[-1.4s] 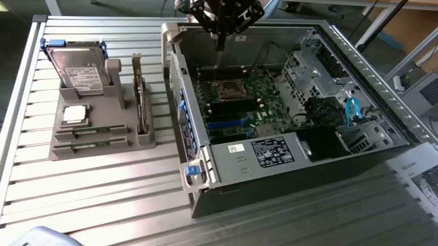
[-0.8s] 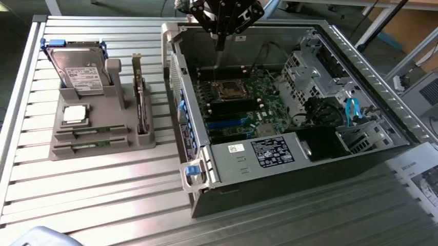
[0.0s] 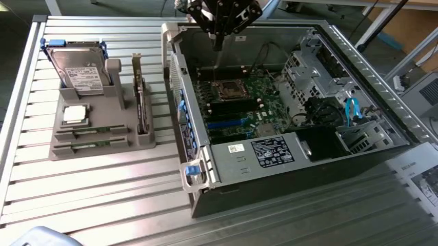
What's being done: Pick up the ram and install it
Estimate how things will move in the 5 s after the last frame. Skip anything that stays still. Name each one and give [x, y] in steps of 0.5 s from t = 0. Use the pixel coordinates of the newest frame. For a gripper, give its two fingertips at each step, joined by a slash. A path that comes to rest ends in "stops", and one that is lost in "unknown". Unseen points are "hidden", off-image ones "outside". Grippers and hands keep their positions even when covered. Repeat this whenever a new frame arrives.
black robot gripper: [216, 50]/[220, 50] [212, 50]/[216, 50] [209, 50]/[213, 50] [205, 50]/[209, 50] [200, 50]/[204, 50] [195, 50]/[199, 50] [190, 51]/[194, 51] [184, 51]/[188, 51] [178, 51]/[182, 51] [171, 52]/[176, 52] [164, 52]/[169, 52]

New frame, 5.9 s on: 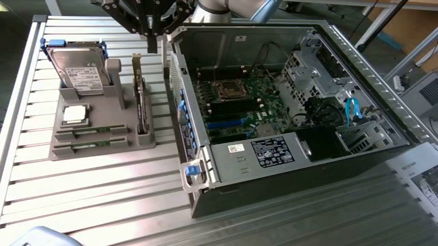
black robot gripper: [150, 53]/[155, 53] [142, 53]/[146, 53] [134, 53]/[139, 53] [127, 53]/[133, 53] [119, 54]/[124, 54] [110, 54]/[116, 54] [102, 54]/[107, 54] [94, 55]/[99, 55] [86, 55]/[92, 55] [80, 55]/[86, 55] [75, 55]/[80, 55]

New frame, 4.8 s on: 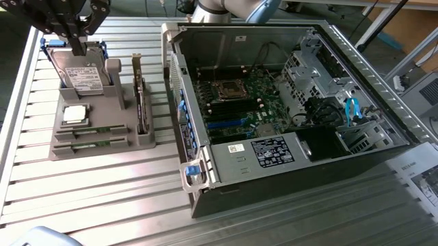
black robot gripper: [77, 55]/[82, 55] [72, 55]/[78, 55] [70, 55]/[77, 55] [70, 56]/[76, 56] [70, 57]/[76, 57] [69, 59]/[76, 59] [69, 61]/[76, 61] [69, 63]/[75, 63] [69, 65]/[75, 65] stops

